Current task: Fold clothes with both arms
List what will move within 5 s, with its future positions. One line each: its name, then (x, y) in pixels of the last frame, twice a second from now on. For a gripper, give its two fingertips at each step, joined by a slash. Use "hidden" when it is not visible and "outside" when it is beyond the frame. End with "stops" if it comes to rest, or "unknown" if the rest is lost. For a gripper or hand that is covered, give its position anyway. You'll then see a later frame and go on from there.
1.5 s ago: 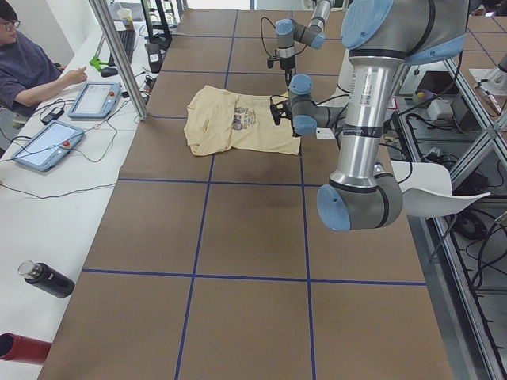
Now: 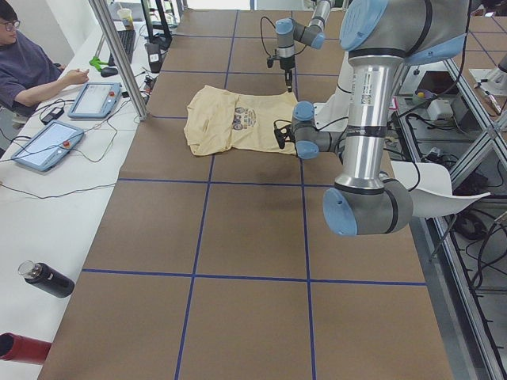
yellow printed T-shirt: (240, 122) (240, 122) (240, 122) (240, 122) (241, 121) (243, 121) (244, 120) (248, 118) (252, 117) (256, 116) (250, 114)
robot's left gripper: (297, 155)/(292, 142) (297, 153)/(293, 141) (298, 156)/(293, 145) (298, 157)/(293, 147) (296, 151)/(295, 150) (296, 146)/(296, 145) (304, 143)/(304, 143) (318, 140)/(318, 139) (323, 133)/(323, 133) (307, 125)/(307, 124) (287, 117)/(287, 117)
robot's right gripper: (291, 92)/(291, 92) (290, 92)/(290, 92) (290, 92)/(290, 92) (290, 92)/(290, 92) (289, 92)/(289, 92) (290, 91)/(290, 91) (299, 84)/(299, 84) (312, 75)/(312, 75) (314, 74)/(314, 74) (303, 74)/(303, 74) (281, 65)/(281, 65)

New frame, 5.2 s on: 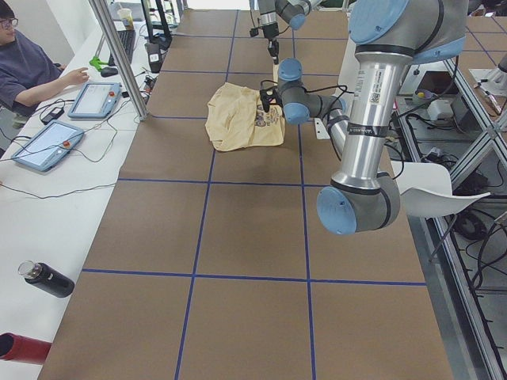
yellow printed T-shirt: (248, 114) (243, 115) (239, 115) stops
robot's left gripper: (279, 115)/(279, 114) (259, 112)/(259, 112) (250, 111)/(250, 110) (242, 117)/(241, 117) (232, 119)/(232, 119) (225, 122)/(225, 122) (217, 135)/(217, 134) (213, 136)/(213, 136) (213, 127)/(212, 127) stops
robot's right gripper: (271, 63)/(271, 63) (254, 61)/(254, 60) (245, 59)/(245, 59) (239, 63)/(239, 63) (235, 67)/(235, 67) (229, 71)/(230, 70) (225, 77)/(225, 77) (223, 78)/(223, 78) (220, 76)/(220, 76) (218, 74)/(219, 74) (222, 79)/(222, 79)

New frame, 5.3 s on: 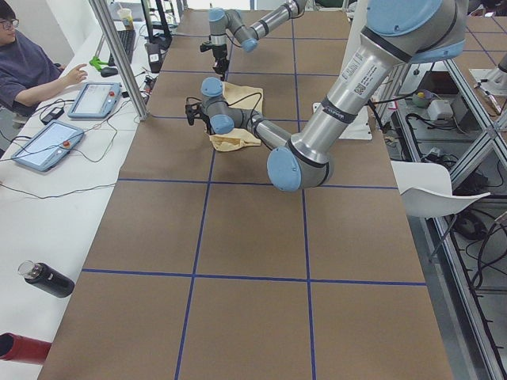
robot's left gripper: (210, 132)/(209, 131) (209, 135)/(209, 135) (209, 133)/(209, 131) (209, 137)/(206, 121) (213, 131)/(210, 114) (216, 128)/(212, 110) (218, 123)/(215, 106) stops
robot's right gripper: (223, 81)/(224, 80) (224, 81)/(224, 81) (222, 81)/(224, 80) (218, 79)/(226, 75) (231, 74)/(238, 71) (246, 84)/(253, 80) (252, 89)/(258, 85) (255, 91)/(262, 86) (258, 93)/(263, 89) (261, 93)/(263, 91) (263, 91)/(263, 91)

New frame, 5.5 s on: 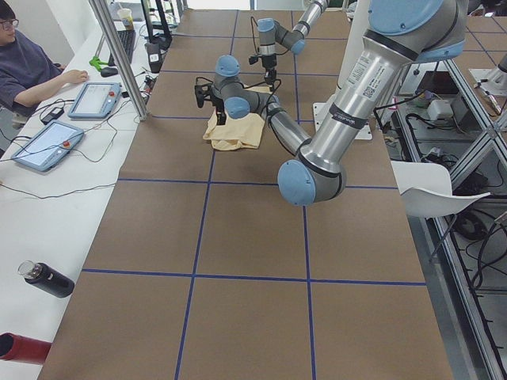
yellow printed T-shirt: (238, 118) (250, 119) (262, 119) (266, 120) stops
robot's left gripper: (219, 124)/(215, 107) (219, 127)/(215, 110) (218, 129)/(215, 112) (220, 129)/(216, 112) (233, 137)/(230, 119) (249, 144)/(245, 127) (252, 151)/(249, 133) (253, 152)/(251, 138) (255, 152)/(253, 140) stops
robot's right gripper: (272, 91)/(273, 91) (293, 99)/(293, 99) (312, 105)/(312, 104) (308, 105)/(312, 101) (272, 89)/(281, 86) (255, 79)/(264, 78) stops

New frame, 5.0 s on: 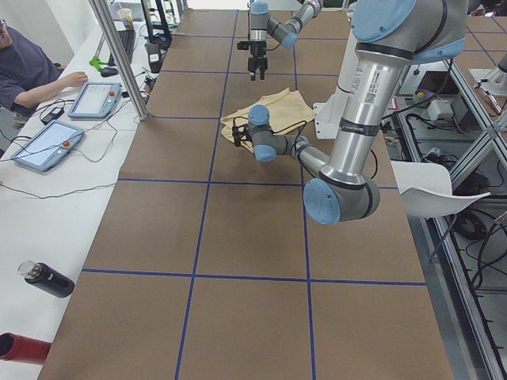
yellow printed T-shirt: (268, 120) (267, 119) (266, 119) (263, 119) (255, 120) (252, 120) (249, 121) (244, 124) (238, 127) stops
robot's left gripper: (255, 153)/(253, 141) (254, 148)/(254, 144) (252, 145)/(252, 145) (236, 138)/(236, 137) (219, 128)/(219, 128) (211, 122)/(211, 122) (201, 127)/(201, 126) (194, 136)/(194, 136) (192, 142)/(190, 136) (193, 148)/(191, 131) (199, 152)/(198, 135)
robot's right gripper: (254, 81)/(262, 80) (253, 81)/(262, 80) (253, 80)/(261, 79) (250, 77)/(258, 76) (248, 75)/(256, 75) (246, 74)/(255, 74) (246, 74)/(255, 74) (246, 75)/(255, 74) (248, 75)/(255, 74) (251, 83)/(254, 79) (258, 97)/(258, 89)

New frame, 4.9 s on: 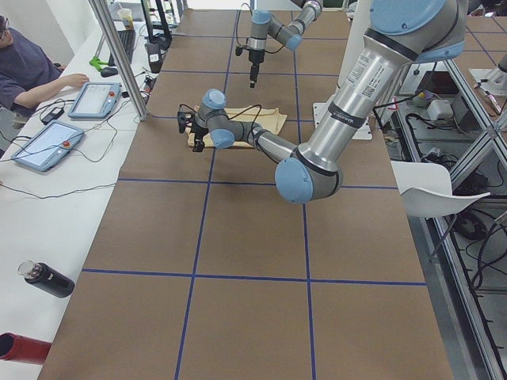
robot's left gripper: (198, 152)/(197, 135) (201, 153)/(200, 135) (204, 155)/(203, 137) (205, 155)/(203, 138) stops
robot's right gripper: (256, 94)/(257, 87) (268, 107)/(264, 97) (272, 114)/(266, 103) (273, 115)/(267, 104) (273, 115)/(267, 104) (269, 112)/(264, 100) (265, 103)/(261, 92) (262, 100)/(257, 89) (252, 108)/(247, 96) (250, 110)/(245, 98) (250, 111)/(245, 99)

